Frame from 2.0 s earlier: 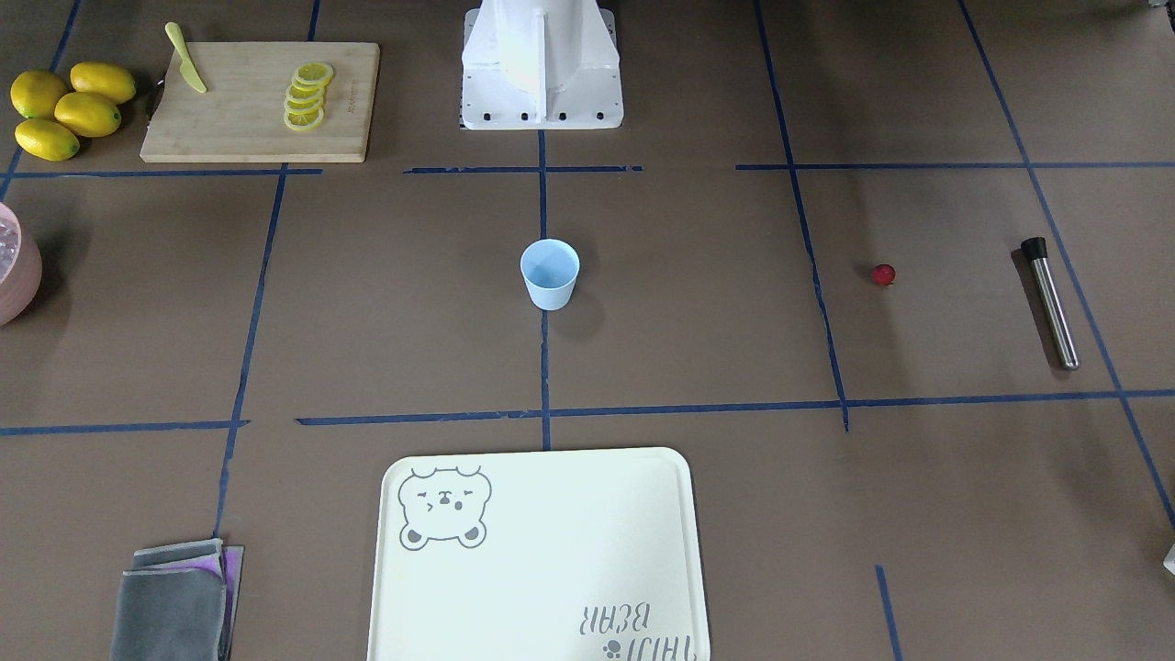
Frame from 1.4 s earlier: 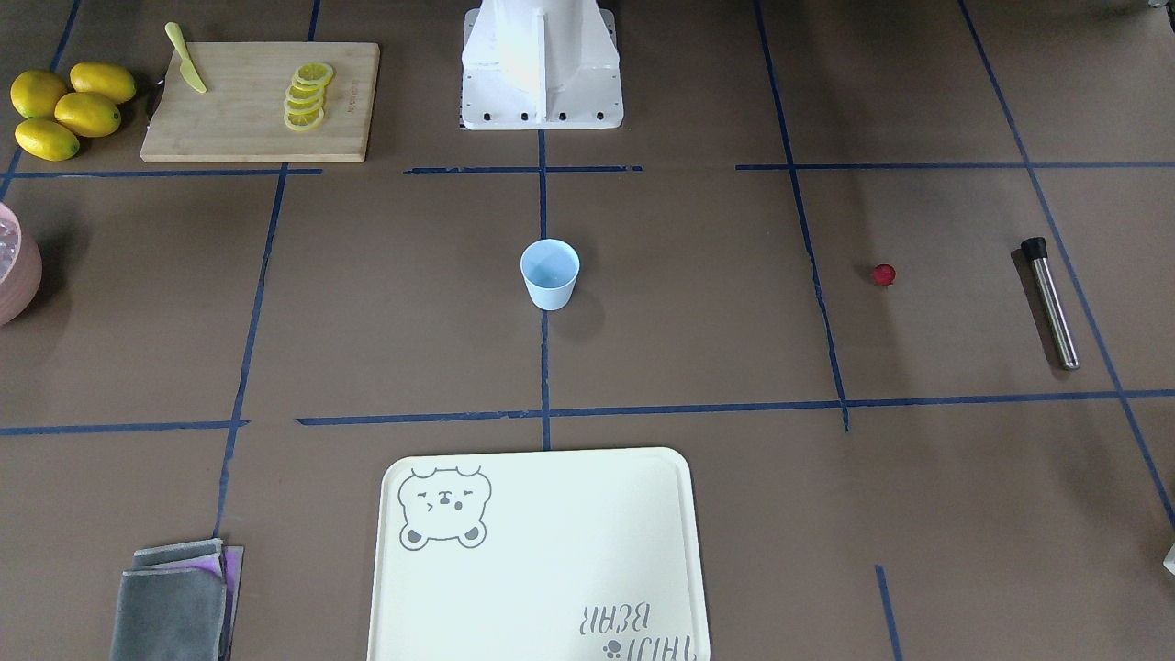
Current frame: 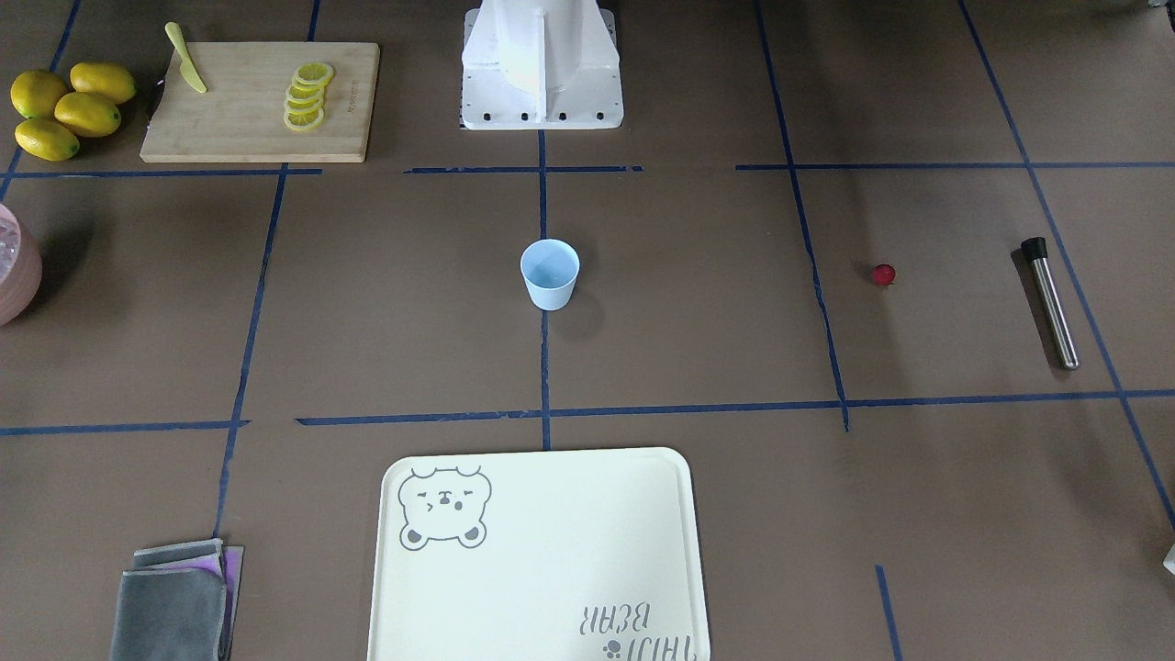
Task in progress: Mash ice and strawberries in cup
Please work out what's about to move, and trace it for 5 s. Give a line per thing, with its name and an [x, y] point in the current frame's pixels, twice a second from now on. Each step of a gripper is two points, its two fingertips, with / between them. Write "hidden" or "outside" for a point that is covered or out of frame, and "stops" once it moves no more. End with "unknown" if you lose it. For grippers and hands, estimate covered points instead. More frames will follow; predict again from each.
clear ice cube: hidden hidden hidden hidden hidden hidden hidden hidden [274, 263] [412, 261] [538, 262]
robot's right gripper: outside outside outside outside outside outside outside [17, 291]/outside [261, 270]/[234, 280] [459, 253]/[434, 260] [555, 261]/[533, 266]

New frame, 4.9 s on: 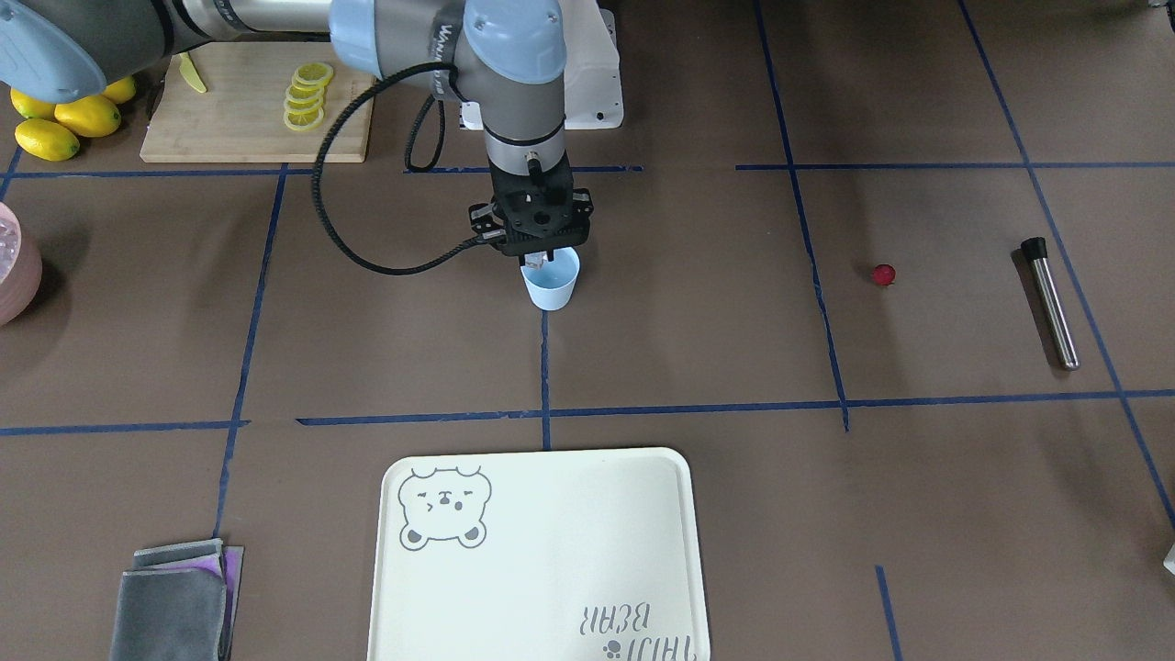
clear ice cube: [536, 259] [544, 275] [549, 286] stops
robot's right gripper: [548, 259]/[525, 263] [562, 260]/[539, 264] [580, 254]/[527, 264] [556, 265]/[486, 279] [357, 260]/[281, 286] [127, 244]/[46, 282] [20, 220]/outside outside outside outside outside

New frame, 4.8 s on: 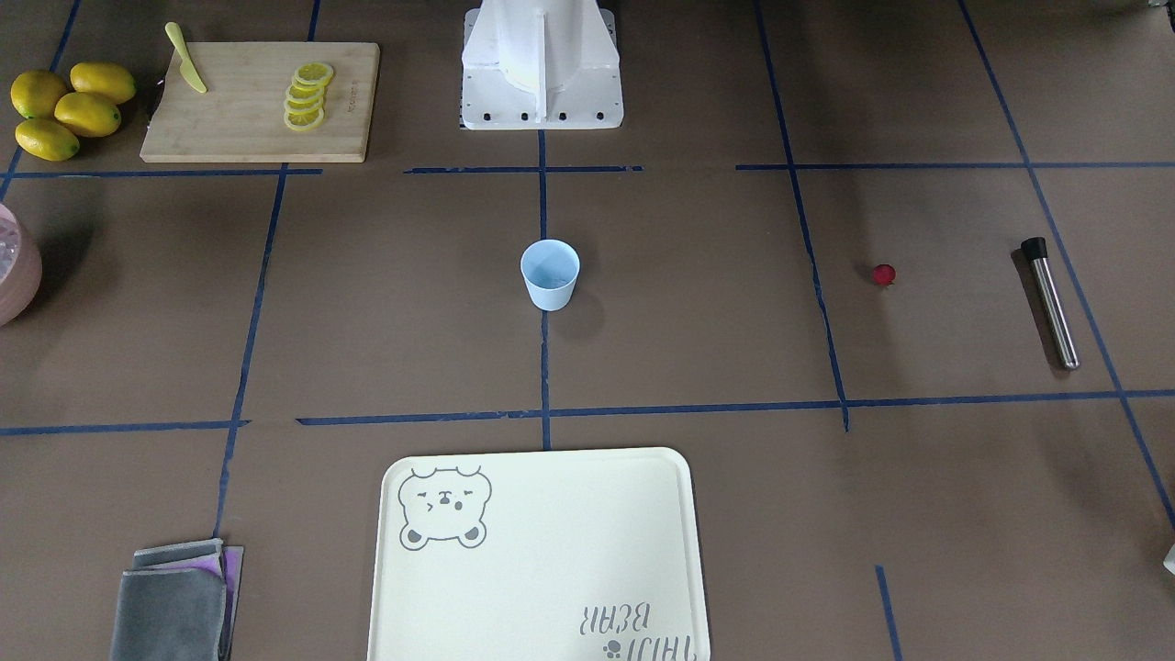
clear ice cube: hidden hidden hidden hidden hidden hidden [239, 286] [400, 269] [516, 258] [560, 259] [557, 268]
robot's right gripper: outside outside outside outside outside [22, 282]/[2, 289] [228, 290]/[209, 297] [437, 263]/[418, 267] [563, 247]/[546, 249] [569, 251]/[552, 253] [572, 248]/[540, 252]

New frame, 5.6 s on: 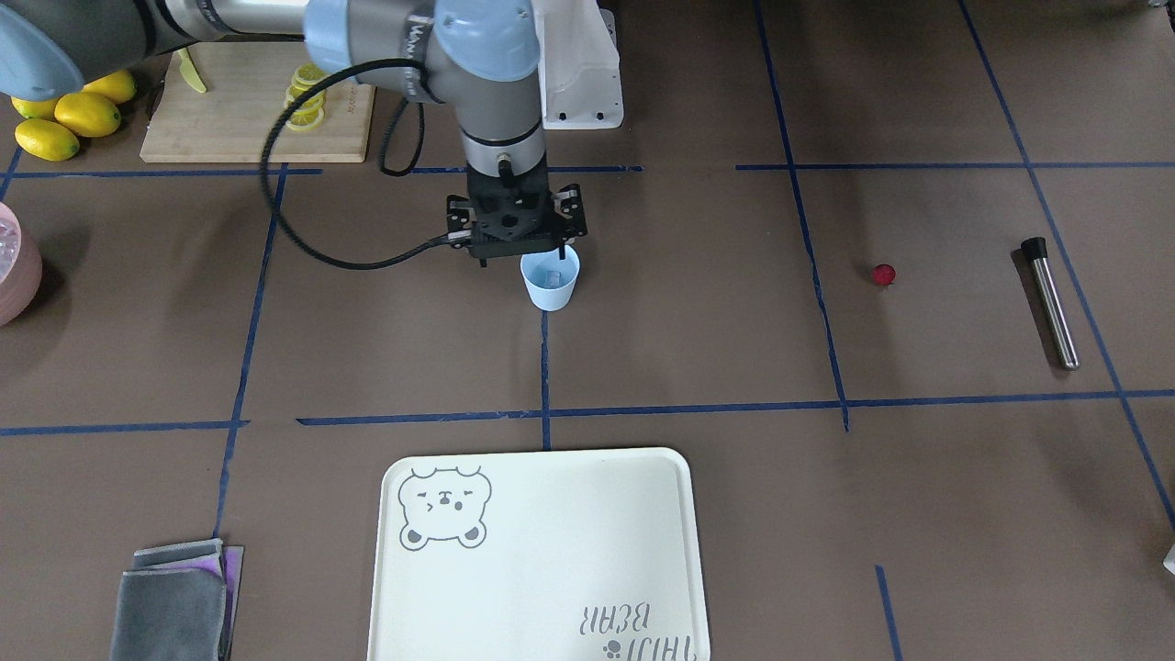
robot's right gripper: [557, 257]/[486, 266] [338, 289]/[257, 312] [82, 273]/outside outside outside outside outside outside outside outside outside

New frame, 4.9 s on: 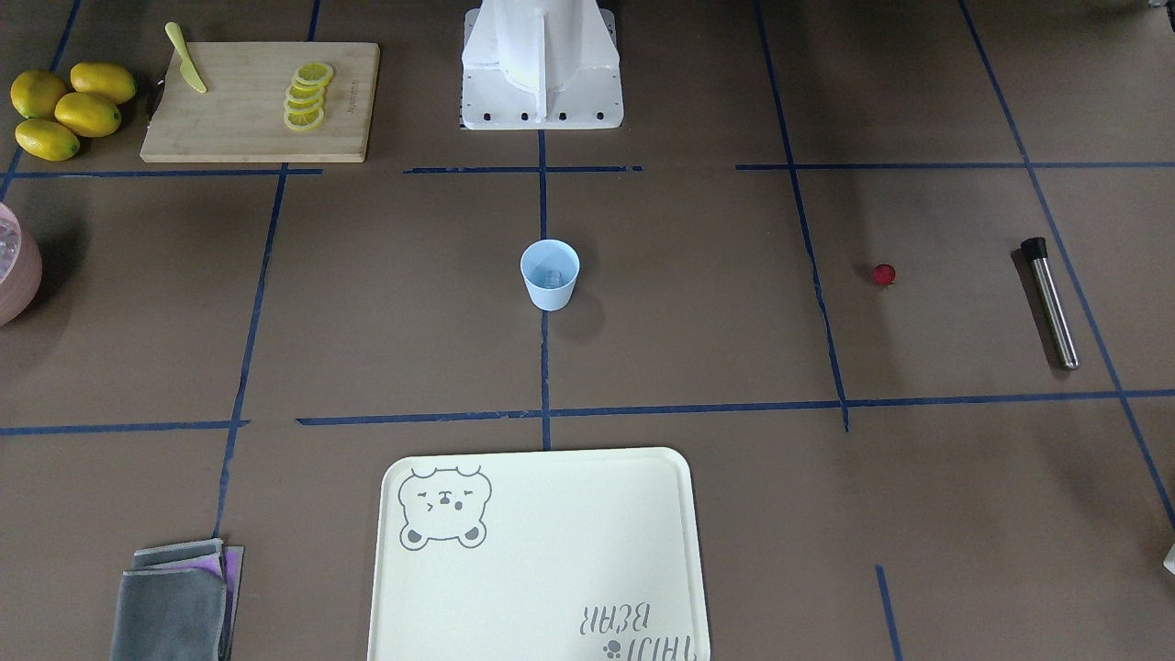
clear ice cube: hidden hidden hidden [295, 276] [459, 261] [560, 247] [558, 257] [553, 268] [548, 280] stops
robot's left gripper: outside outside outside outside outside outside outside outside outside outside/[1168, 230] outside/[1163, 223]
robot's right gripper: outside outside [74, 284]/[46, 293] [318, 282]/[294, 289] [501, 263]/[478, 266] [576, 248]/[555, 249] [573, 249]/[551, 250] [588, 248]/[524, 253] [526, 278]/[450, 288] [239, 341]/[145, 369] outside

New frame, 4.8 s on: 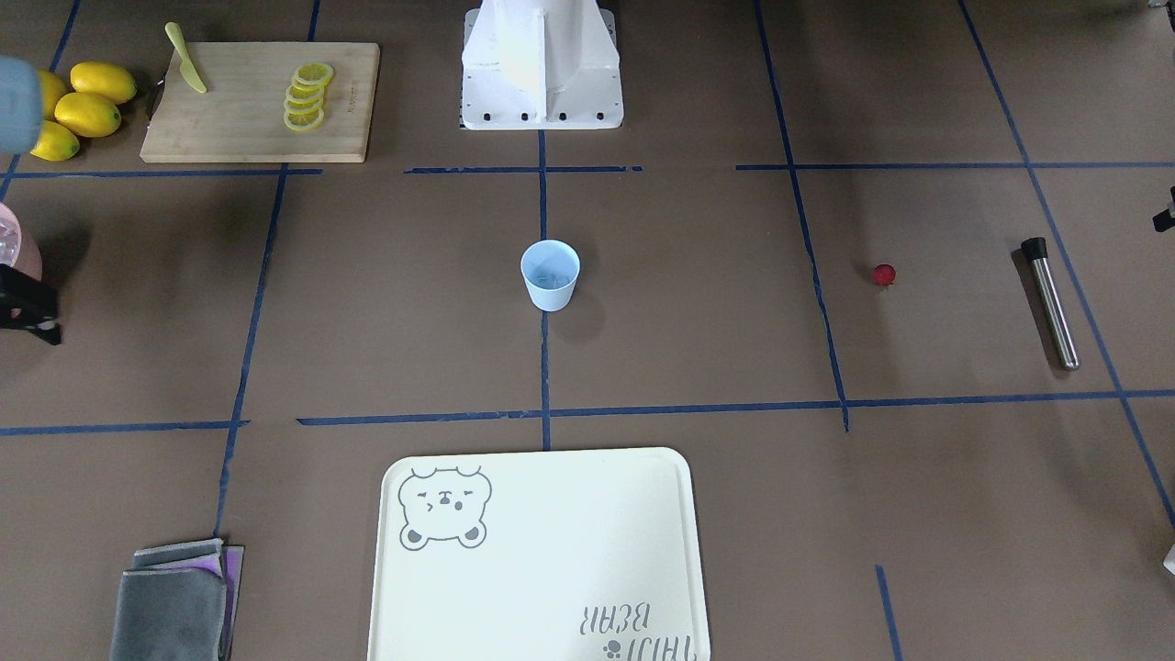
robot's left gripper: outside/[1158, 225] outside outside outside [1126, 283]/[1057, 266] [1021, 274]/[961, 262] [946, 262]/[888, 256] [915, 256]/[858, 251] [909, 262]/[852, 257] [911, 268]/[855, 263] [912, 272]/[857, 267]
robot's right gripper: [48, 351]/outside outside outside outside stops

